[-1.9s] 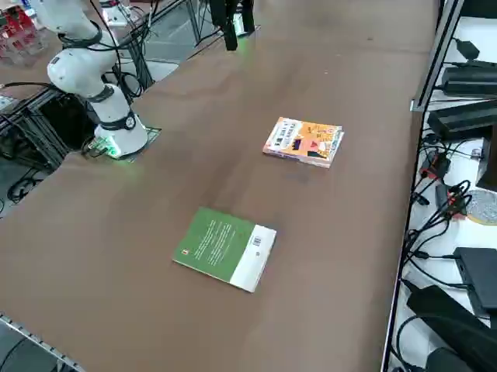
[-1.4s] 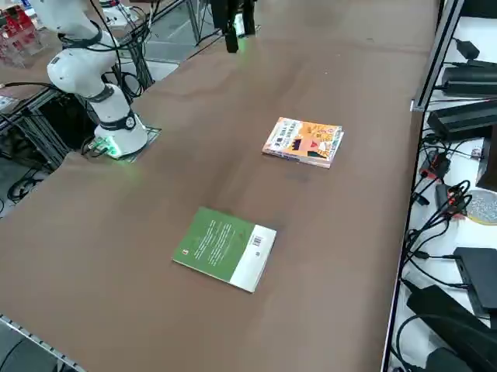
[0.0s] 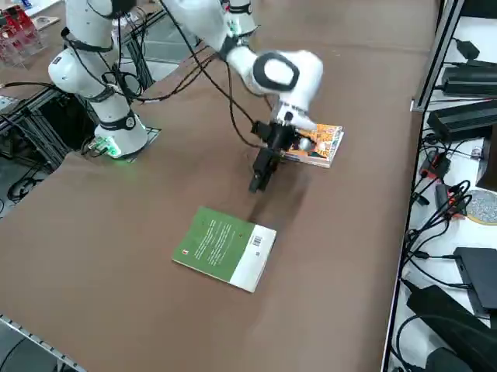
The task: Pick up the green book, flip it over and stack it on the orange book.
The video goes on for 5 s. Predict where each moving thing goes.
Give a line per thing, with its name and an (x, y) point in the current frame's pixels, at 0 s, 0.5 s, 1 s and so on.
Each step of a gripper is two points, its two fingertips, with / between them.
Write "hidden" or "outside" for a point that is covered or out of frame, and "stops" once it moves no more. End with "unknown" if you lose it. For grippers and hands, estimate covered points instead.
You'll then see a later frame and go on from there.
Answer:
green and white book: (226, 247) (226, 247) (226, 247) (226, 247) (226, 247) (225, 247) (221, 245) (216, 244) (229, 208) (248, 162) (277, 125)
gripper: (251, 191)/(260, 190) (244, 205)/(253, 208) (238, 212)/(247, 215) (233, 218)/(241, 221) (230, 223)/(238, 226) (230, 226)/(235, 228) (230, 228)/(231, 228) (223, 223)/(224, 224) (211, 200)/(213, 202) (242, 142)/(243, 143) (280, 90)/(281, 90)

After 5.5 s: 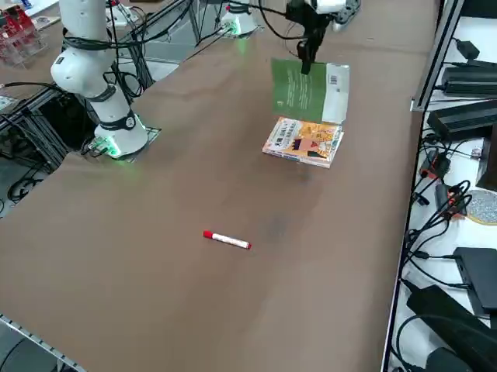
green and white book: (310, 91) (309, 90) (309, 91) (307, 98) (307, 103) (306, 107) (305, 111) (303, 117) (301, 122) (300, 125) (300, 128)
gripper: (307, 71)/(308, 69) (312, 67)/(314, 65) (309, 78)/(310, 75) (308, 88)/(309, 85) (307, 94)/(308, 91) (306, 99)/(307, 97) (301, 106)/(302, 103) (297, 120)/(297, 117) (294, 125)/(295, 122) (292, 131)/(293, 129) (290, 137)/(292, 131)

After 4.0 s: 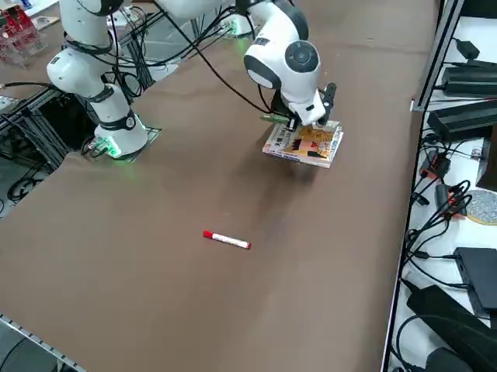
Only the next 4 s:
green and white book: (301, 122) (300, 125) (300, 128) (299, 131) stops
gripper: (294, 125)/(295, 122) (292, 131)/(293, 129) (290, 137)/(292, 131) (287, 145)/(294, 125) (290, 148)/(296, 124) (308, 120)/(311, 95) (308, 73)/(310, 52) (280, 43)/(289, 24) (247, 32)/(259, 16)

